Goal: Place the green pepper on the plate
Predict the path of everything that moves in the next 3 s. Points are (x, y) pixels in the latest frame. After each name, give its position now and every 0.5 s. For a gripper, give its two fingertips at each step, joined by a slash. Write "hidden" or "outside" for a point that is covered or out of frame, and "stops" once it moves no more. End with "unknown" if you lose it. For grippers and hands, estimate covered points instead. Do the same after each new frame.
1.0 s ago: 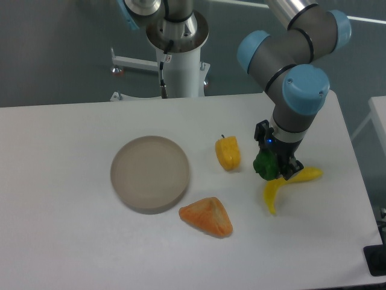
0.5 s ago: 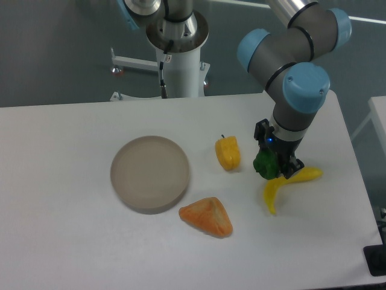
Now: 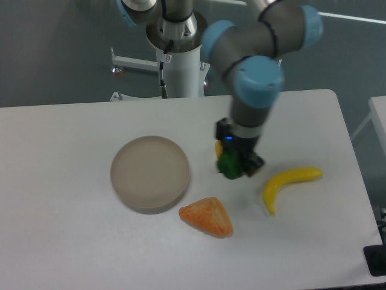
green pepper: (233, 164) (176, 161) (157, 170) (151, 180) (154, 175) stops
gripper: (228, 166)/(226, 163) (172, 164)/(169, 160) (153, 169)/(148, 162) (158, 184)/(139, 159) (210, 176)/(189, 152) (271, 173)/(254, 146) (273, 171)/(256, 144)

